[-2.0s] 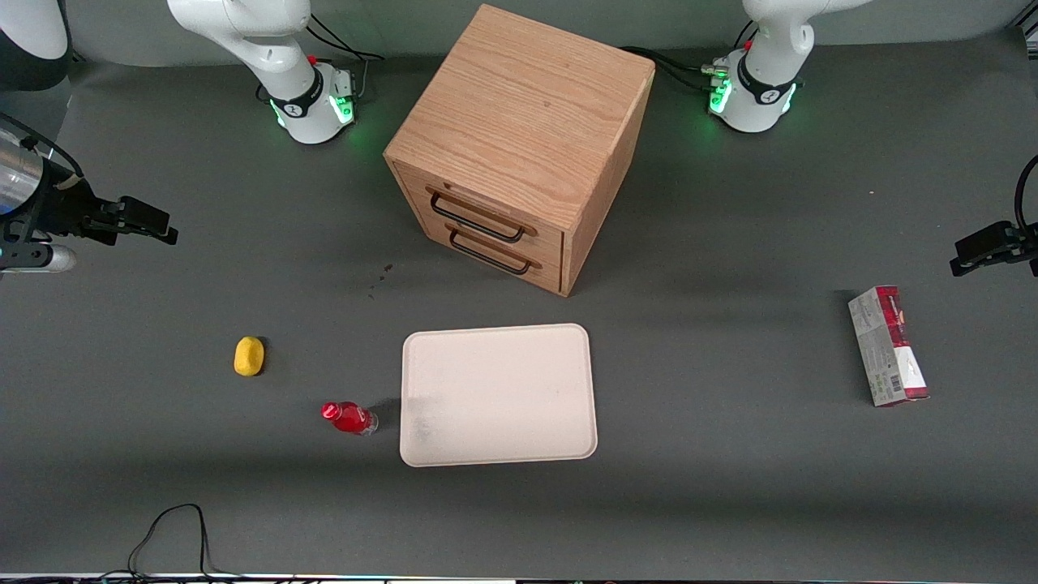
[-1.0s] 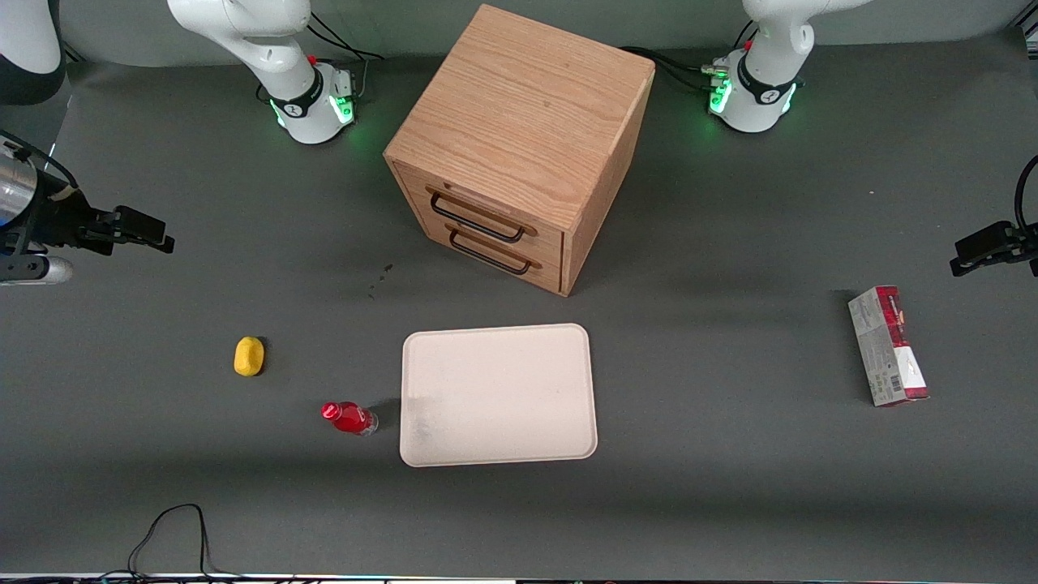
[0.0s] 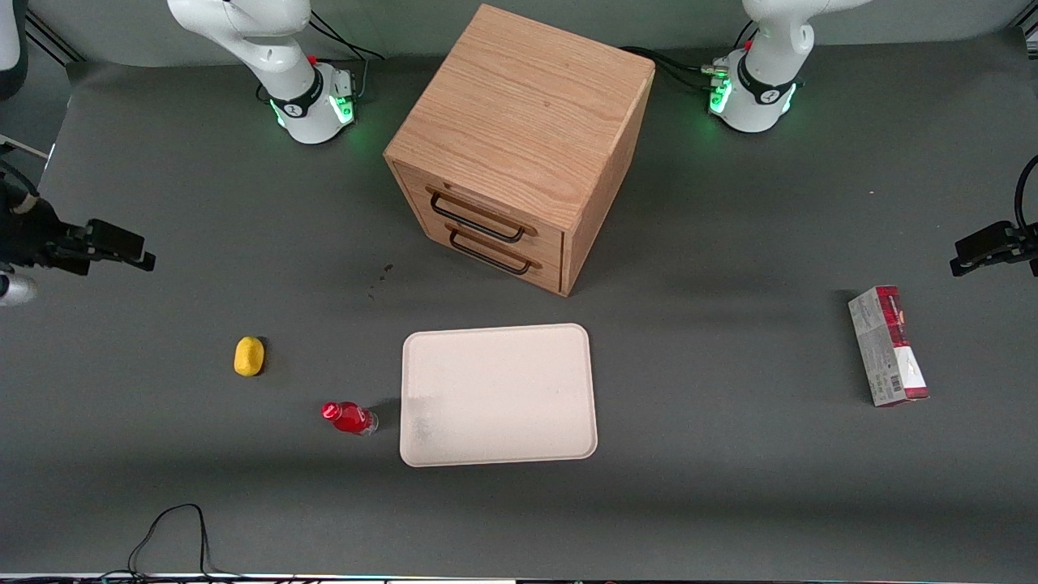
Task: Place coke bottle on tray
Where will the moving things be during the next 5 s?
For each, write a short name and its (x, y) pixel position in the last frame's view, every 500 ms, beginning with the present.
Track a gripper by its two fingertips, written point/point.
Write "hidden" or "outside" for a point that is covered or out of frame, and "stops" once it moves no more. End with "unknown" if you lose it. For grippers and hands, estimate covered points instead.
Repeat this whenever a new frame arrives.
red coke bottle: (350, 419) (350, 419) (350, 419) (350, 419) (350, 419) (350, 419) (350, 419) (352, 419) (356, 419) (345, 403) (318, 367)
gripper: (93, 270)/(153, 267) (189, 336)/(248, 332) (219, 359)/(279, 356) (250, 387)/(307, 384) (282, 401)/(336, 398) (294, 421)/(346, 418) (306, 421)/(355, 418) (307, 420)/(356, 418) (330, 416)/(349, 417) (329, 414)/(346, 415) (286, 364)/(305, 365)

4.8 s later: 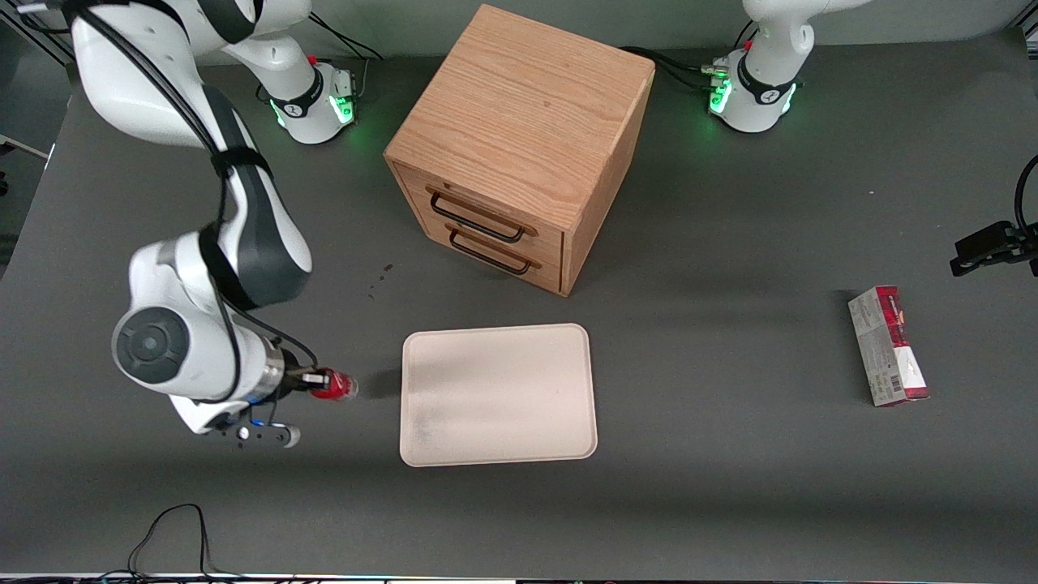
red coke bottle: (331, 384) (288, 327) (277, 309) (323, 347) (368, 384) (406, 419) (414, 428) stops
gripper: (303, 384)/(320, 385) (251, 323)/(271, 324) (233, 305)/(254, 305) (279, 331)/(299, 331) (353, 377)/(372, 377) (380, 411)/(398, 412) (392, 421)/(409, 423) (395, 420)/(413, 422) (382, 418)/(429, 423) (378, 417)/(428, 422) (337, 382)/(392, 386)

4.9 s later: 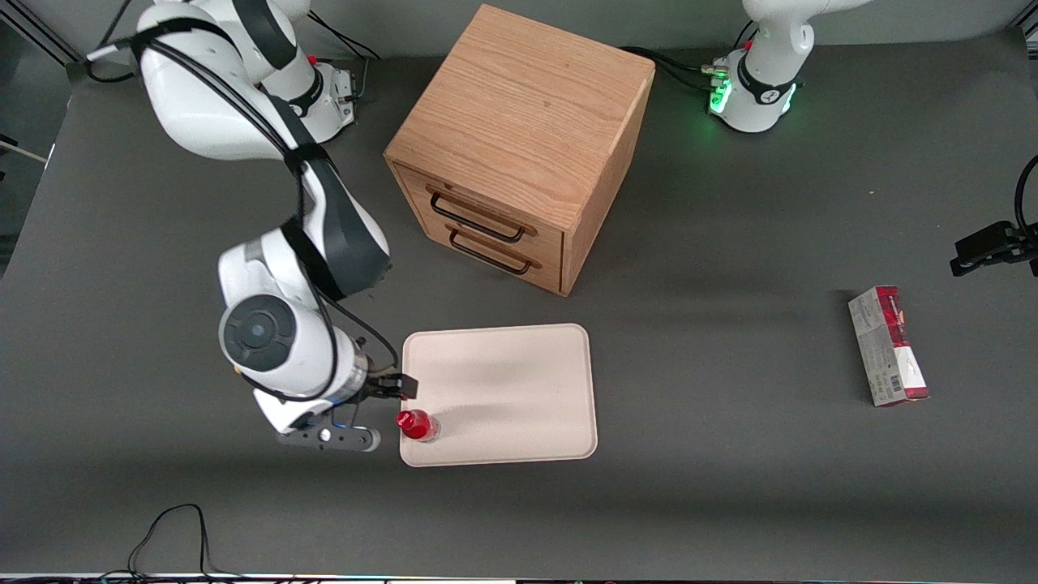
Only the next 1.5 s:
gripper: (348, 388)/(402, 392) (262, 330)/(320, 330) (167, 264)/(227, 262) (135, 253)/(198, 251)

